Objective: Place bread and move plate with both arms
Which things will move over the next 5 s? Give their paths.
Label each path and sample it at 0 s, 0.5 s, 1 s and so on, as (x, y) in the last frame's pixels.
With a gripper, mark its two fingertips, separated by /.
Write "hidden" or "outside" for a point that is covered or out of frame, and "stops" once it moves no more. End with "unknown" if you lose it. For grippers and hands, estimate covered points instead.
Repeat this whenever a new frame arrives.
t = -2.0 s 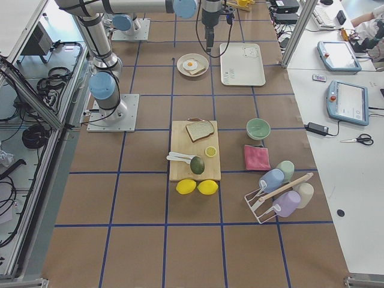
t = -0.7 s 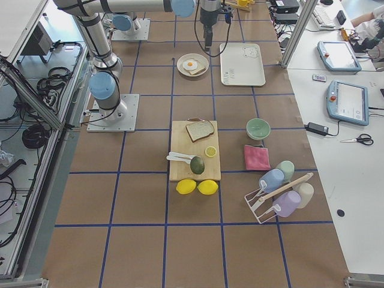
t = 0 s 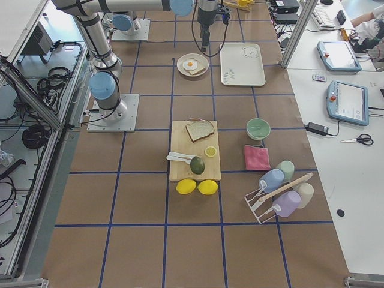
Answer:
robot's right gripper: (203, 39)/(203, 51) (202, 39)/(203, 51) (203, 41)/(203, 53) (202, 50)/(203, 62) (206, 73)/(205, 85) (205, 94)/(206, 106) (203, 107)/(204, 117) (202, 116)/(202, 125) (200, 120)/(200, 127) (200, 123)/(200, 126) (200, 124)/(200, 125)

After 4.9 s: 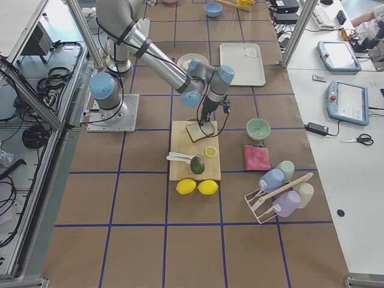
top bread slice: (200, 130) (203, 129) (204, 118) (200, 86) (196, 64) (193, 58) (192, 58) (192, 61) stops
robot's left gripper: outside outside outside outside outside outside outside outside outside outside outside/(211, 1)
robot's right gripper: (200, 124)/(200, 125) (203, 122)/(203, 123) (206, 113)/(206, 114) (205, 78)/(205, 79) (198, 53)/(198, 54) (196, 49)/(196, 50) (195, 51)/(194, 52) (197, 51)/(193, 53) (208, 46)/(200, 53) (213, 44)/(209, 54) (213, 40)/(213, 51)

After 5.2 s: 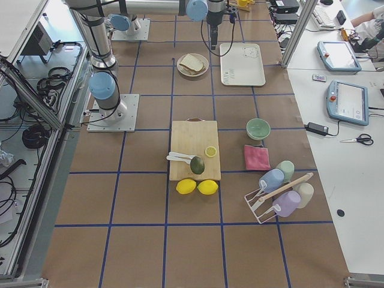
top bread slice: (191, 62) (191, 62) (191, 62) (191, 62) (192, 61) (195, 59) (198, 58) (209, 56) (225, 53) (239, 56) (242, 59)
round cream plate: (193, 65) (193, 65) (193, 65) (193, 64) (193, 63) (196, 61) (200, 59) (210, 56) (226, 52) (240, 55) (242, 60)
bottom bread slice: (194, 67) (194, 67) (194, 67) (193, 66) (193, 66) (197, 64) (200, 62) (210, 59) (226, 56) (240, 58) (242, 63)
robot's left gripper: (209, 3)/(208, 11) (198, 30)/(199, 37) (191, 44)/(193, 50) (189, 49)/(191, 55) (189, 53)/(189, 56) (190, 52)/(190, 52) (194, 49)/(194, 49) (204, 45)/(204, 46) (220, 43)/(220, 43) (235, 46)/(235, 46) (234, 51)/(235, 51)
robot's right gripper: (213, 39)/(213, 50) (212, 40)/(213, 51) (207, 41)/(210, 52) (194, 42)/(195, 54) (194, 43)/(196, 54) (194, 40)/(195, 51) (199, 36)/(200, 48) (202, 35)/(203, 47) stops

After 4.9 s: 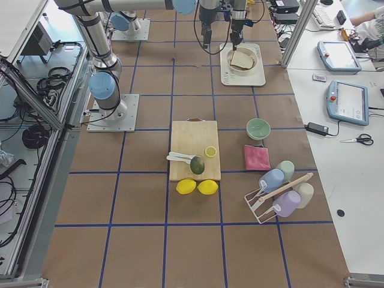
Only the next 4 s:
robot's left gripper: (235, 50)/(235, 50) (233, 50)/(236, 51) (228, 31)/(234, 36) (214, 5)/(219, 11) outside outside outside stops

